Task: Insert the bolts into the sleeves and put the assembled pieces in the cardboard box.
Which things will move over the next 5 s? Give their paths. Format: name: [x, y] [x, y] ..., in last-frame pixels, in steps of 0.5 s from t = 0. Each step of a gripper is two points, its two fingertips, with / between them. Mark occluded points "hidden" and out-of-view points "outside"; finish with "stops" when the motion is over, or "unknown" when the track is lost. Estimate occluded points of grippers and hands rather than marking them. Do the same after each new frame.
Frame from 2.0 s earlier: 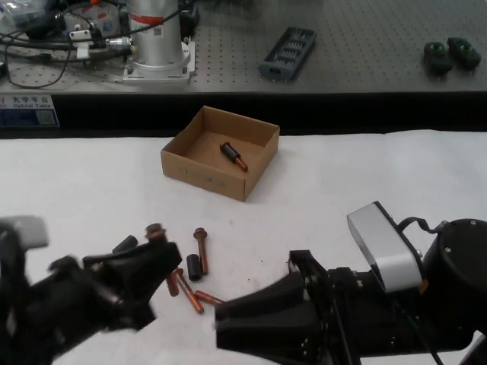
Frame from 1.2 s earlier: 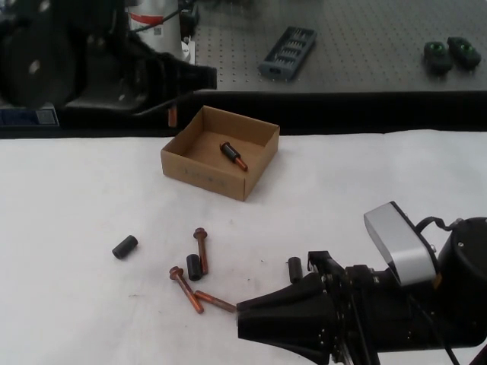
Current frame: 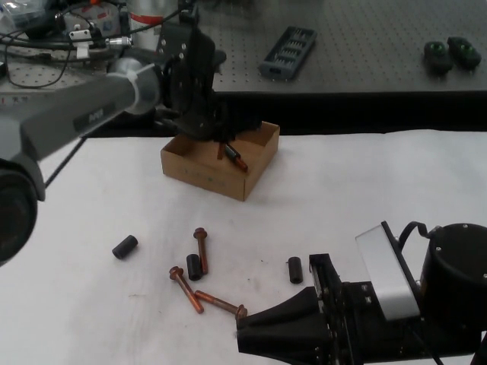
copper bolt with black sleeve: [222, 141] [221, 149] [220, 156] [218, 163] stops
copper bolt with black sleeve: [235, 157] [239, 154] [242, 152] [246, 150] stops
black sleeve: [295, 270] [295, 270] [295, 270] [295, 270] hidden hidden hidden [300, 272] [317, 268] [312, 245] [314, 252]
robot's left gripper: [224, 151]/[233, 151] [224, 164]/[240, 165] [227, 114]/[244, 115] [186, 85]/[186, 85] [111, 123]/[112, 123] [50, 294]/[51, 295] [62, 352]/[63, 352] [60, 352]/[61, 353] [61, 353]/[62, 353] [60, 358]/[61, 358] outside
robot's right gripper: [244, 333]/[244, 327] [244, 332]/[244, 326] [244, 332]/[244, 326] [247, 320]/[248, 314] [252, 288]/[254, 283] [293, 258]/[297, 256] [278, 242]/[287, 240] [290, 256]/[307, 254] [317, 270]/[326, 269] [311, 239]/[319, 236] [324, 268]/[333, 264]

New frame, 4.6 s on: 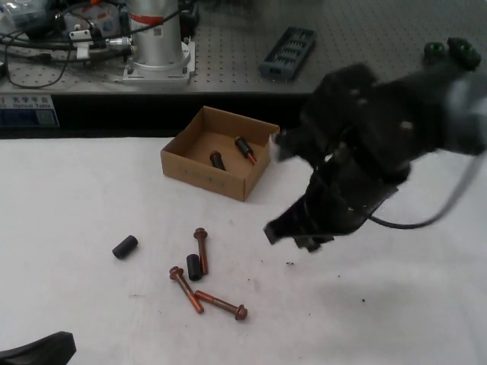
black sleeve: [311, 241] [315, 254] [318, 267] [320, 275] stops
copper bolt: [186, 288] [186, 288] [186, 288] [186, 288] [186, 288] [186, 288] [187, 288] [187, 310] [115, 327] [106, 345] [106, 352]
robot's left gripper: [60, 358]/[61, 359] [81, 358]/[82, 358] [100, 323]/[101, 323] [133, 294]/[165, 279] [169, 296]/[193, 281] [165, 303]/[189, 288] [171, 293]/[183, 287] [180, 299]/[192, 299] [114, 311]/[127, 316] [106, 330]/[118, 337] [98, 335]/[120, 345]
robot's right gripper: [299, 220]/[307, 216] [329, 273]/[337, 269] [320, 265]/[328, 261] [324, 274]/[332, 270] stops

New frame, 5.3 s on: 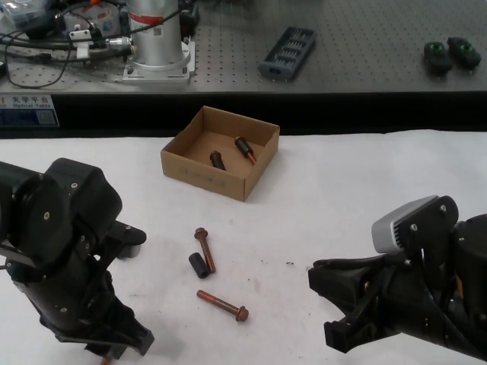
black sleeve: [320, 275] [320, 275] [320, 275] [320, 275] [313, 279] [274, 302] [245, 322] [229, 337] [214, 352] [210, 345] [224, 306]
copper bolt: [106, 362] [107, 360] [107, 362] [109, 360] [120, 342] [130, 289] [142, 265] [160, 283] [177, 302] [189, 296] [192, 251]
robot's left gripper: [89, 346]/[114, 358] [94, 339]/[120, 347] [96, 357]/[116, 363] [107, 360]/[114, 362] [133, 337]/[139, 339] [144, 255]/[150, 257] [128, 267]/[133, 273] [171, 297]/[175, 306] [189, 309]/[193, 318] [190, 309]/[193, 318] [184, 295]/[188, 303]
robot's right gripper: [324, 272]/[332, 268] [324, 272]/[332, 268] [324, 272]/[332, 268] [324, 272]/[332, 268] [323, 272]/[331, 268] [278, 303]/[283, 295] [242, 319]/[245, 310] [208, 348]/[210, 335] [205, 355]/[206, 341] [204, 363]/[204, 348] [205, 349]/[206, 335]

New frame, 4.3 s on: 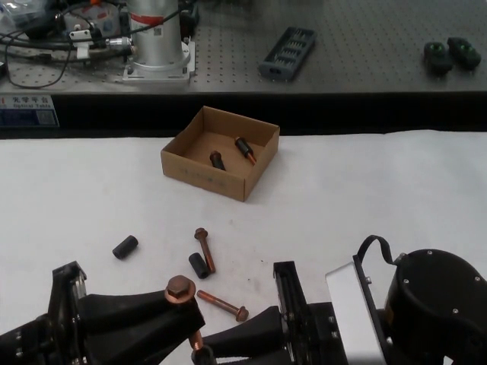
black sleeve: [205, 360] [219, 321] [233, 282] [233, 274] [228, 282] [233, 273] [233, 269] [232, 271] [232, 273] [234, 281] [236, 286]
copper bolt: [188, 313] [191, 269] [194, 225] [207, 213] [221, 222] [222, 231] [223, 233] [222, 229] [225, 235] [234, 247] [237, 255]
robot's left gripper: [190, 309]/[193, 318] [190, 309]/[193, 318] [192, 215]/[197, 222] [220, 221]/[225, 227] [225, 232]/[229, 238] [226, 241]/[230, 247] [226, 241]/[230, 247] [225, 231]/[229, 236] [227, 238]/[230, 243] [237, 255]/[241, 261] [240, 265]/[243, 272]
robot's right gripper: [204, 363]/[204, 348] [204, 363]/[204, 349] [227, 296]/[229, 283] [233, 279]/[235, 267] [232, 283]/[233, 272] [235, 273]/[236, 263] [234, 270]/[236, 260] [233, 273]/[235, 264] [233, 276]/[234, 266] [234, 283]/[235, 273] [234, 287]/[236, 278]

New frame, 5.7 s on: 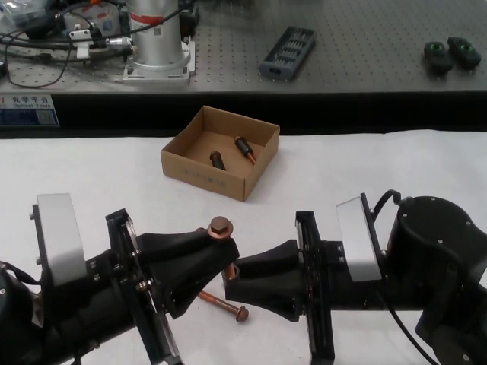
copper bolt: [225, 246] [226, 249] [227, 250] [227, 248] [227, 249] [229, 255] [231, 261] [232, 268] [233, 274] [235, 290] [239, 282]
robot's left gripper: [228, 250]/[232, 257] [228, 251]/[232, 257] [229, 256]/[233, 262] [230, 256]/[234, 263] [228, 249]/[232, 256] [228, 249]/[232, 256] [231, 257]/[234, 263] [232, 271]/[235, 277] [229, 265]/[238, 281] [224, 254]/[243, 287] [173, 221]/[191, 244]

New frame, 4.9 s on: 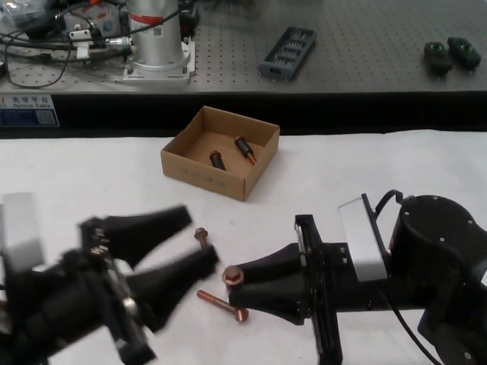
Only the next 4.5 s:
black sleeve: [237, 288] [248, 235] [256, 152] [261, 90] [253, 112] [245, 134] [238, 152] [233, 154] [228, 157] hidden
copper bolt: [237, 292] [249, 241] [257, 159] [262, 97] [254, 117] [246, 138] [239, 155] [235, 157] [231, 159] hidden
robot's left gripper: [190, 230]/[209, 259] [148, 217]/[148, 218] [112, 220]/[112, 220] [111, 233]/[112, 233] [99, 235]/[99, 235] [98, 235]/[98, 235] [98, 235]/[98, 235] [98, 235]/[98, 235] [97, 237]/[98, 237] [91, 236]/[92, 236]
robot's right gripper: [239, 284]/[240, 275] [249, 235]/[253, 230] [282, 144]/[289, 143] [258, 78]/[266, 78] [256, 118]/[262, 118] [251, 135]/[257, 136] [230, 133]/[254, 135] [236, 101]/[253, 101] [256, 230]/[259, 229] [221, 226]/[235, 220]

